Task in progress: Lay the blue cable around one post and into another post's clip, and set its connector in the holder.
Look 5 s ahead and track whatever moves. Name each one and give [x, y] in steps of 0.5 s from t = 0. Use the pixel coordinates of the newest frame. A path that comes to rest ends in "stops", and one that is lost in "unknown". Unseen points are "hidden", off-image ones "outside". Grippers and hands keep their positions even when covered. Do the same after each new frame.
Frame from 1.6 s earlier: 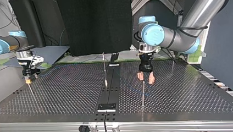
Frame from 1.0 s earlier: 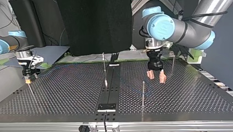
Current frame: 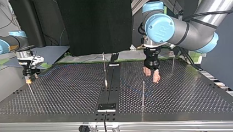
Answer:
robot's left gripper: [151, 73] [148, 75] [148, 75] [148, 75] [149, 75] [150, 75] [150, 75] [148, 71] [145, 66] [143, 58] [143, 51]

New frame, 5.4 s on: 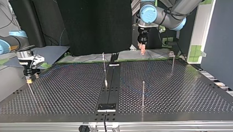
robot's left gripper: [142, 47] [142, 40] [144, 34] [143, 29] [140, 37] [140, 40] [141, 42] [142, 43] [143, 43] [144, 43] [145, 43]
robot's right gripper: [33, 79] [33, 79] [33, 79] [33, 79] [33, 79] [35, 79] [36, 79] [37, 79] [41, 77] [43, 76] [43, 76]

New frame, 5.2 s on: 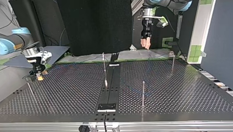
robot's left gripper: [145, 43] [146, 43] [145, 42] [143, 41] [143, 40] [144, 39] [144, 39] [145, 39] [144, 39] [145, 37] [147, 36]
robot's right gripper: [42, 76] [43, 74] [53, 71] [66, 64] [77, 55] [85, 50] [96, 45] [96, 45] [98, 44] [100, 42] [100, 41]

